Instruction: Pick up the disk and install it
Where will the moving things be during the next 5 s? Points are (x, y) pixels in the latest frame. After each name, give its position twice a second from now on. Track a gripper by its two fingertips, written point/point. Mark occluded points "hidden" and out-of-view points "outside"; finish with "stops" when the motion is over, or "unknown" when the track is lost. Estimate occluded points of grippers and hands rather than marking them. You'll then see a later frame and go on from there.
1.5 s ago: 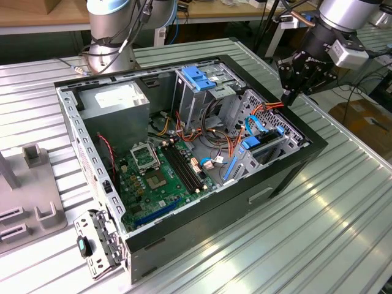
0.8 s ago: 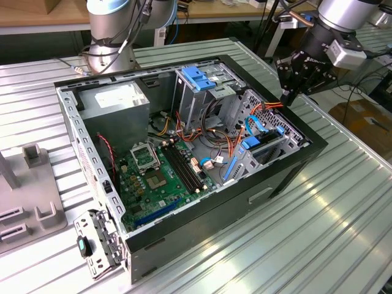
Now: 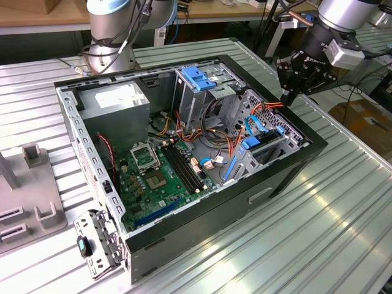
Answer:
black SATA power connector: (286, 104) (286, 104) (286, 104) (286, 104) (286, 104) (285, 105) (285, 106) (284, 106) (282, 107) (279, 110) (276, 111)
gripper: (283, 102)/(286, 102) (284, 102)/(286, 102) (284, 102)/(287, 103) (284, 102)/(287, 103) (284, 102)/(287, 103) (285, 103)/(287, 104) (284, 103)/(287, 104) (283, 103)/(286, 105) (281, 104)/(284, 106) (277, 106)/(280, 108) (273, 108)/(276, 109)

